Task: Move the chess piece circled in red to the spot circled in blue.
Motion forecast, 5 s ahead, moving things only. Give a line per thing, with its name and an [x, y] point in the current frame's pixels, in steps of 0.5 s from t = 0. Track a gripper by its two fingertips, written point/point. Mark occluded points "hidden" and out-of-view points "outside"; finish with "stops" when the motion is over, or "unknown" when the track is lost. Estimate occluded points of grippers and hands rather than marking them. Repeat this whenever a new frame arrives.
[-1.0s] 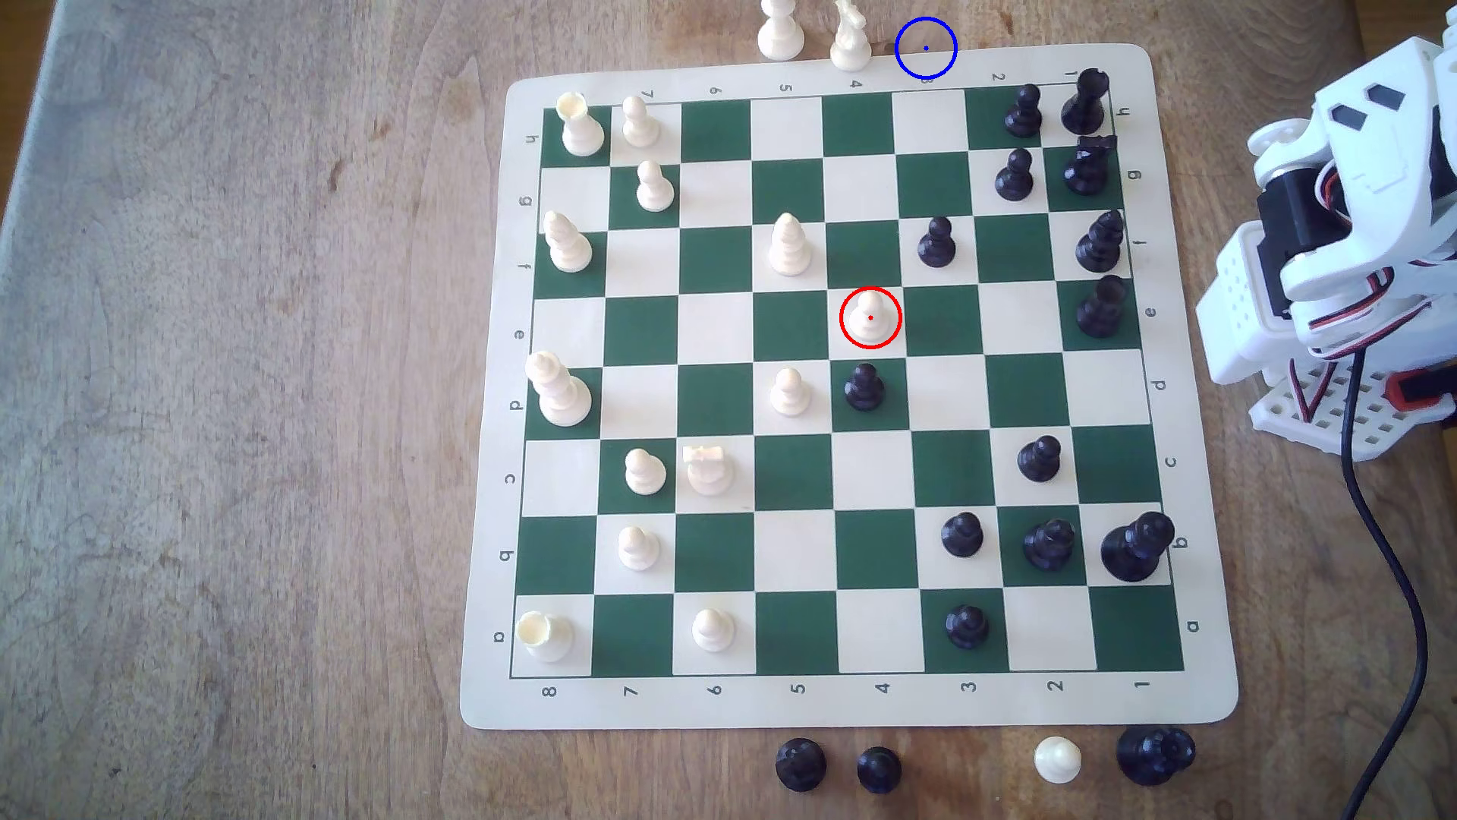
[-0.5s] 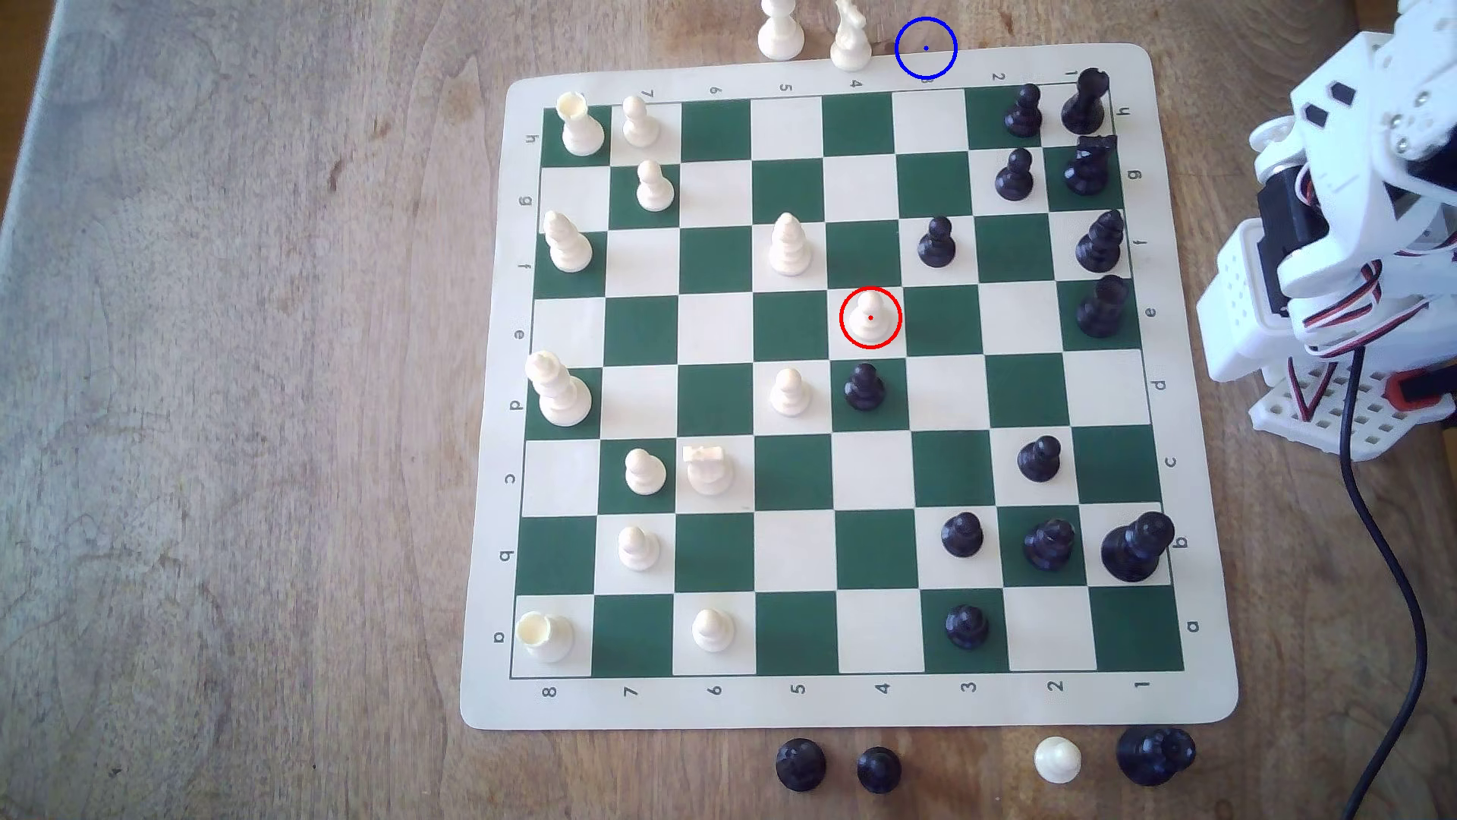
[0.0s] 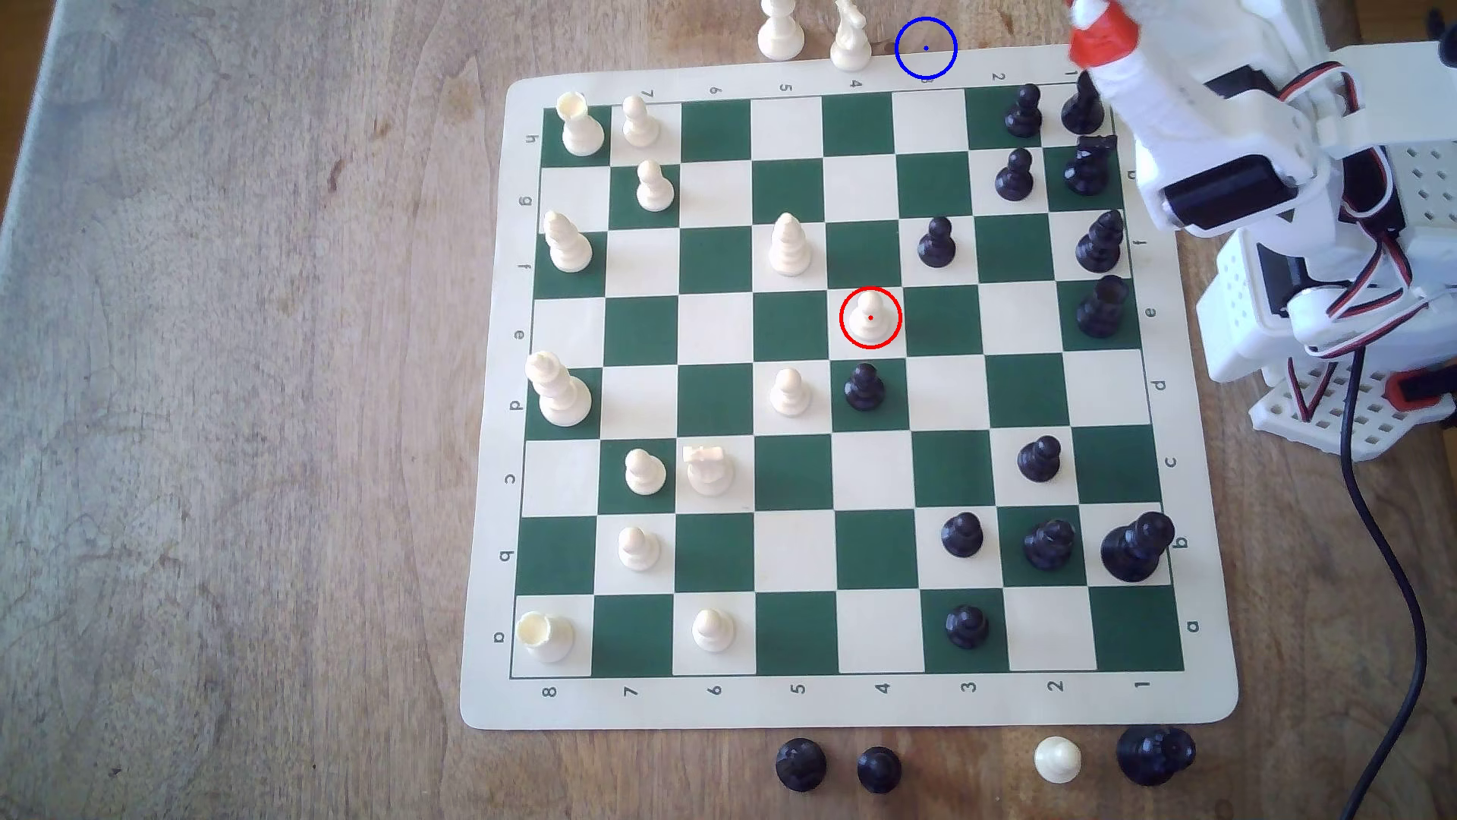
white pawn: [870, 317] [870, 317] [870, 317] [870, 317] [870, 317] [870, 317] [870, 317] [870, 317] [871, 317] [886, 277] [905, 185]
gripper: [1051, 43]/[1051, 42] [908, 195]/[907, 195] [891, 225]/[892, 207] [874, 266]/[881, 238] [846, 289]/[858, 254] [850, 302]/[862, 271] [847, 314]/[856, 289] [849, 335]/[857, 313] [846, 333]/[849, 323] [872, 307]/[876, 296] [916, 137]/[923, 127]

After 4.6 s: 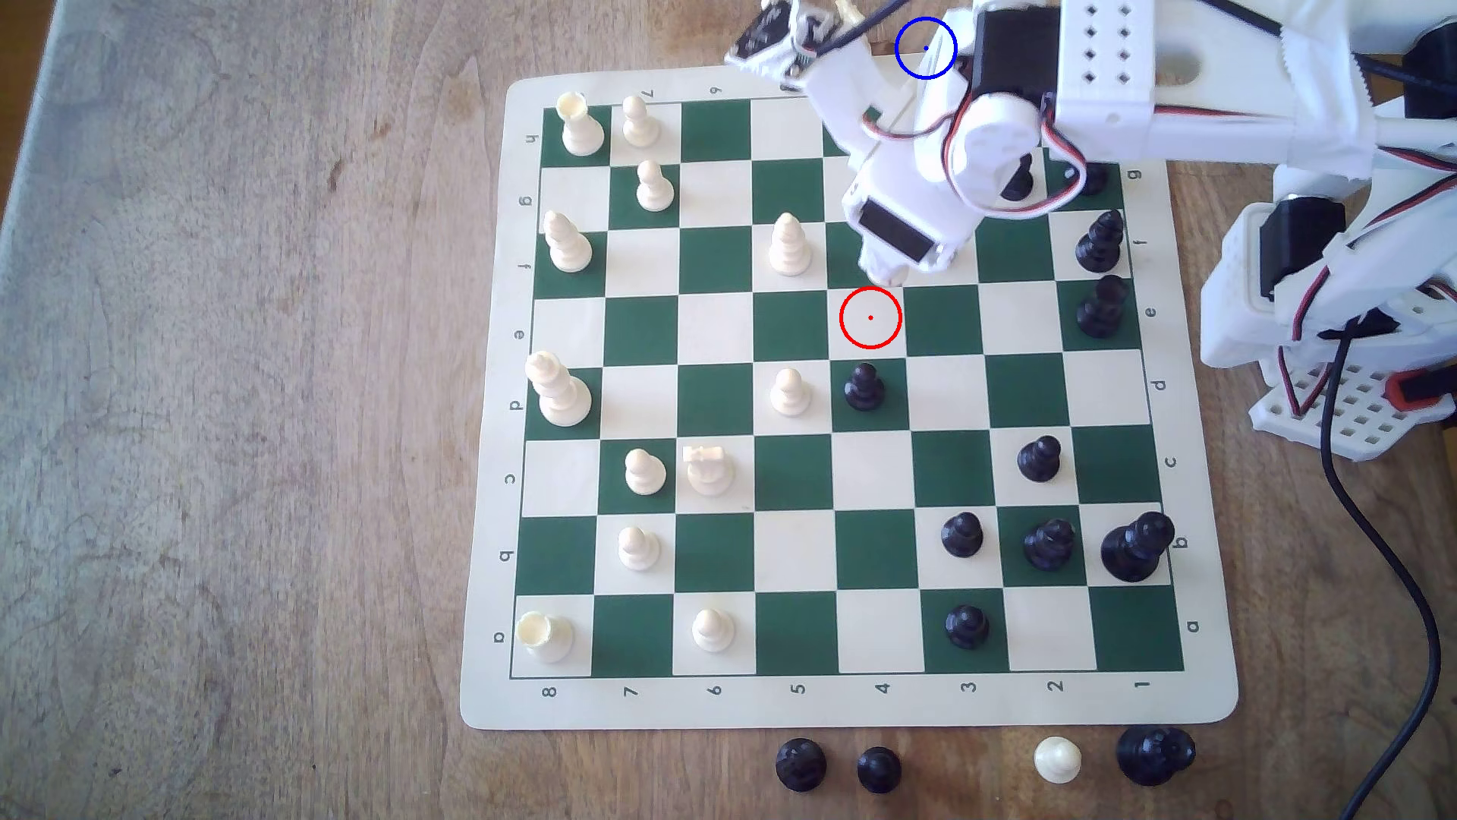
white pawn: [890, 266] [909, 165] [927, 64] [927, 41] stops
gripper: [871, 278]/[875, 266] [921, 115]/[928, 105] [920, 51]/[928, 43] [912, 43]/[920, 36] [901, 51]/[909, 44] [905, 46]/[912, 39] [905, 46]/[913, 39] [901, 50]/[909, 43] [900, 51]/[922, 32] [913, 27]/[939, 5] [992, 71]/[1021, 35]

